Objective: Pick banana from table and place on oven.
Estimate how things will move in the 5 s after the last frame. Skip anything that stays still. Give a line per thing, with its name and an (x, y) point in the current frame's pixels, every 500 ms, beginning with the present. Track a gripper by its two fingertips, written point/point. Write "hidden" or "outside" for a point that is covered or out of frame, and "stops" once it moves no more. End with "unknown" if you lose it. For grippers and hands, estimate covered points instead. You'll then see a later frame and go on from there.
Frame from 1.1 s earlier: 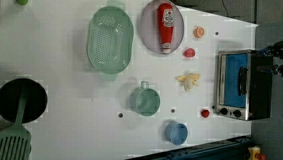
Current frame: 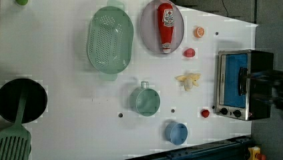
peeled toy banana: (188, 81) (188, 81) (188, 81) (188, 81) (190, 80) (192, 75) (191, 77) stops
black robot gripper: (246, 76)/(252, 96) (207, 75)/(217, 92) (191, 78)/(201, 93) (182, 82)/(191, 95) (184, 86)/(187, 90) (199, 78)/(202, 82) (237, 72)/(239, 77) (264, 72)/(267, 77) (265, 84)/(269, 89) (264, 90)/(268, 94) (262, 87)/(268, 94)

